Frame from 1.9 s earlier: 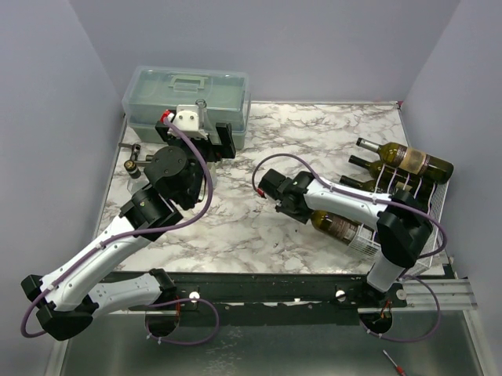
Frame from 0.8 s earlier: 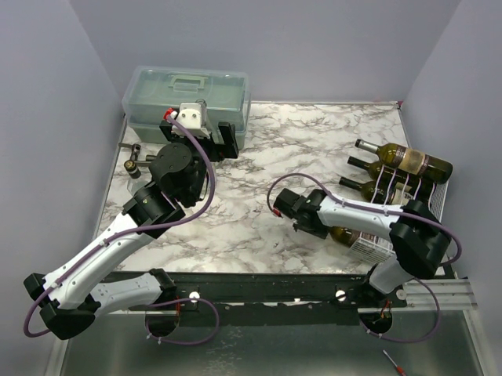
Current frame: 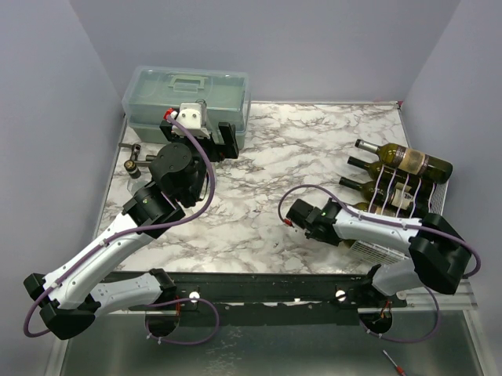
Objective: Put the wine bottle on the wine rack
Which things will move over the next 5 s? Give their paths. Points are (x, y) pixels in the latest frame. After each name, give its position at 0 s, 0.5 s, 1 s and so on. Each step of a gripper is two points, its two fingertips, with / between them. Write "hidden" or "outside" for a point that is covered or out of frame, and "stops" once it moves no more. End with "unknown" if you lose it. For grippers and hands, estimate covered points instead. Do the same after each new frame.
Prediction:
robot's left gripper: (197, 124)/(234, 125) (199, 124)/(235, 126) (200, 124)/(236, 126) (200, 125)/(236, 127) (201, 125)/(237, 127) (195, 123)/(231, 125) (164, 118)/(202, 115) (160, 118)/(198, 115) stops
robot's right gripper: (339, 235)/(341, 228) (341, 245)/(349, 220) (326, 237)/(332, 218) (334, 234)/(336, 228) (328, 242)/(337, 219) (285, 216)/(300, 195) (226, 166)/(250, 152) (202, 121)/(229, 113) (191, 110)/(216, 102) (191, 106)/(209, 99) (194, 111)/(203, 107)

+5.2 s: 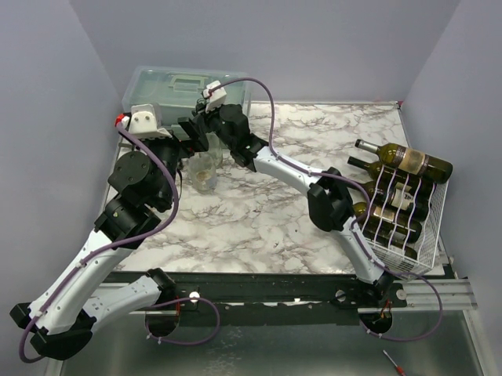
tall clear wine bottle: (209, 141) (233, 147) hidden hidden (358, 148) (397, 171) (406, 178) (400, 181) (398, 183) (395, 182) (393, 182)
robot's left gripper: (162, 119)/(199, 115) (164, 119)/(201, 115) (164, 119)/(201, 115) (165, 119)/(202, 115) (166, 120)/(203, 116) (170, 120)/(207, 117) (169, 121)/(206, 119) (166, 122)/(204, 120) (168, 123)/(206, 121) (168, 122)/(206, 121) (174, 122)/(211, 121)
robot's right gripper: (195, 111)/(202, 107) (220, 119)/(228, 115) (251, 129)/(259, 125) (289, 111)/(299, 106) (333, 123)/(341, 117) (365, 146)/(372, 139) (368, 151)/(373, 144) (362, 162)/(366, 155) (360, 167)/(364, 160) (359, 171)/(363, 161) (352, 174)/(363, 153)

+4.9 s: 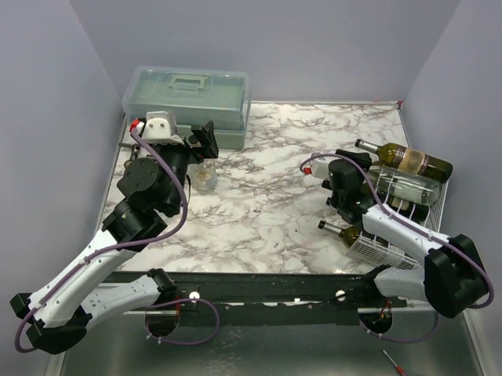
square clear bottle with gold label: (147, 195) (147, 195) (147, 195) (147, 195) (147, 195) (147, 197) (160, 194) (189, 191) (208, 187) (213, 191) (217, 192)
robot's left gripper: (173, 122)/(211, 121) (186, 122)/(222, 123) (163, 131)/(199, 129) (100, 160)/(131, 145) (112, 172)/(134, 160) (123, 170)/(132, 166) (139, 169)/(148, 165) (170, 164)/(178, 161) (184, 162)/(192, 158) (188, 163)/(195, 159) (183, 159)/(204, 149)
robot's right gripper: (355, 174)/(365, 153) (326, 161)/(348, 142) (263, 168)/(283, 153) (258, 169)/(275, 155) (257, 171)/(273, 156) (252, 176)/(268, 163) (235, 196)/(251, 178) (217, 201)/(236, 182) (193, 196)/(214, 176) (195, 193)/(213, 174) (205, 191)/(218, 176)

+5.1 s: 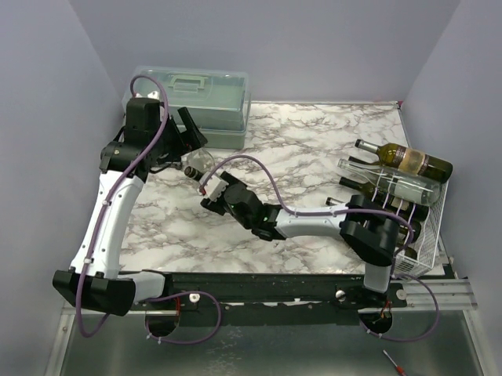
square clear bottle with gold label: (218, 193) (255, 177) (316, 176) (358, 189) (387, 203) (393, 208) (395, 209) (395, 210) (392, 210) (388, 210) (385, 209)
robot's left gripper: (181, 150)/(206, 139) (179, 136)/(207, 128) (200, 142)/(227, 137) (215, 145)/(242, 144) (236, 162)/(264, 169) (232, 166)/(261, 175) (229, 164)/(259, 174) (227, 163)/(257, 173) (226, 162)/(254, 170) (239, 161)/(265, 168) (245, 133)/(273, 139)
robot's right gripper: (212, 194)/(223, 178) (255, 178)/(264, 159) (319, 181)/(330, 162) (354, 195)/(366, 177) (376, 209)/(387, 191) (383, 213)/(393, 195) (383, 212)/(391, 194) (382, 215)/(391, 196) (380, 218)/(390, 194) (371, 224)/(382, 197) (362, 216)/(379, 190)

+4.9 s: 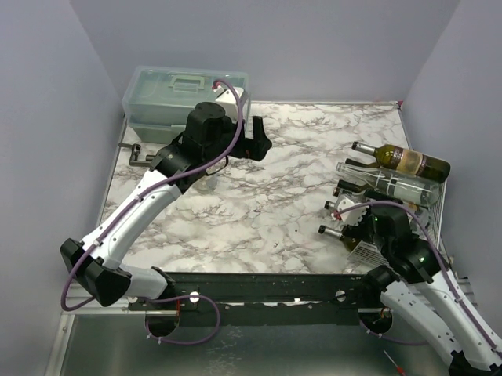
round clear bottle with black cap: (201, 167) (201, 167) (201, 167) (201, 167) (201, 167) (201, 168) (209, 173) (235, 182) (271, 177) (345, 188) (390, 210)
robot's left gripper: (243, 137)/(271, 143) (234, 120)/(264, 126) (191, 115)/(224, 116) (186, 119)/(219, 120) (174, 117)/(209, 116) (173, 117)/(208, 116) (171, 117)/(206, 116) (170, 117)/(206, 116) (172, 118)/(207, 117) (177, 119)/(211, 118) (183, 122)/(217, 121)
robot's right gripper: (364, 219)/(380, 194) (338, 208)/(357, 182) (274, 169)/(294, 154) (210, 175)/(230, 158) (188, 152)/(208, 138) (184, 149)/(195, 141) (195, 152)/(203, 146) (217, 159)/(225, 152) (258, 152)/(267, 144) (339, 152)/(350, 146) (384, 178)/(397, 172)

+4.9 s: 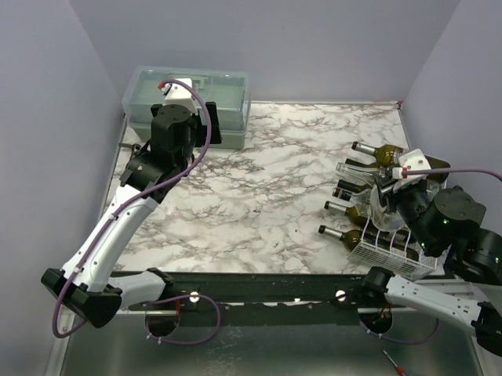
round clear bottle with black cap: (385, 206) (405, 223) (404, 232) (390, 233) hidden (378, 228) (385, 230) (392, 232) (397, 234) (400, 235) (402, 236)
white wire wine rack: (399, 222) (399, 222) (399, 222) (399, 222) (399, 222) (400, 222) (404, 222) (408, 222) stops
robot's left gripper: (182, 121)/(216, 120) (187, 123)/(220, 122) (190, 124)/(222, 124) stops
robot's right gripper: (375, 171)/(388, 165) (396, 193)/(408, 186) (388, 204)/(398, 197) (371, 207)/(379, 199) (353, 211)/(359, 202) (349, 218)/(352, 209) (359, 228)/(361, 218) (369, 231)/(370, 221) (371, 232)/(373, 221) (370, 241)/(372, 219) (364, 243)/(367, 217)

